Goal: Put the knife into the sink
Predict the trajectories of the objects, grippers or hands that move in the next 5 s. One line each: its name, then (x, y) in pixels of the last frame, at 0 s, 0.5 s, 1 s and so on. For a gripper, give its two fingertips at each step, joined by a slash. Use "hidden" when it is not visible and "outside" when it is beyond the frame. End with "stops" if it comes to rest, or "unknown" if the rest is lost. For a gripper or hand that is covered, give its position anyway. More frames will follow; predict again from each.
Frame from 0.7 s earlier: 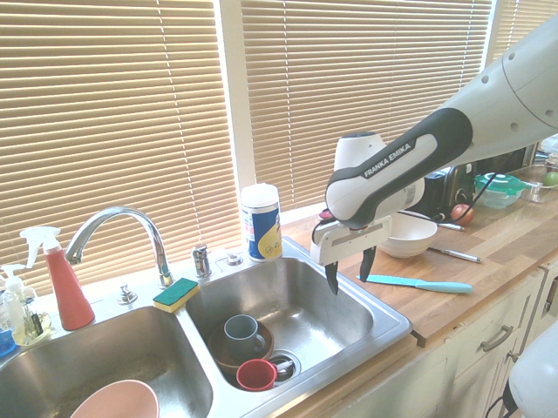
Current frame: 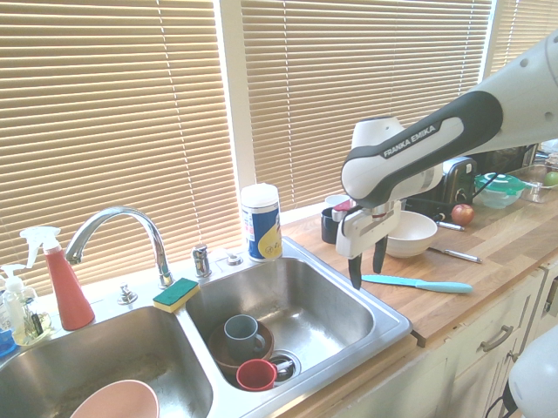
light blue knife: (416, 283) (416, 283) (416, 283) (416, 283) (416, 283) (416, 284) (414, 284) (412, 284) (397, 265) (376, 237) (335, 241)
robot gripper: (357, 289)/(377, 273) (406, 294)/(415, 277) (440, 298)/(443, 282) (435, 303)/(438, 286) (432, 306)/(435, 288) (427, 302)/(431, 287) (424, 298)/(427, 286) (422, 294)/(425, 286) (405, 274)/(409, 267) (382, 245)/(388, 239) (336, 247)/(344, 242)

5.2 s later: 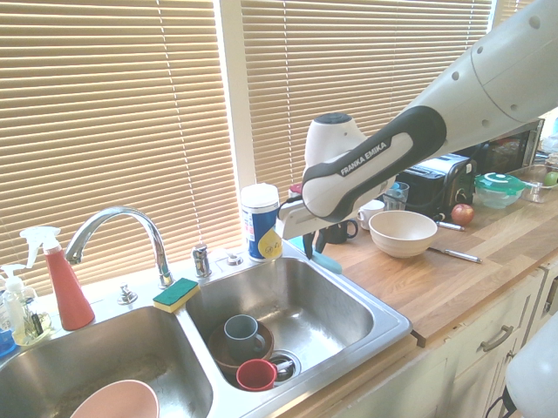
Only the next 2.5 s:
light blue knife: (311, 254) (294, 301) (299, 336) (300, 349) (300, 361) (299, 362)
robot gripper: (310, 259)/(318, 254) (291, 305)/(300, 299) (294, 341)/(303, 335) (296, 358)/(305, 353) (297, 374)/(307, 368) (291, 373)/(306, 366)

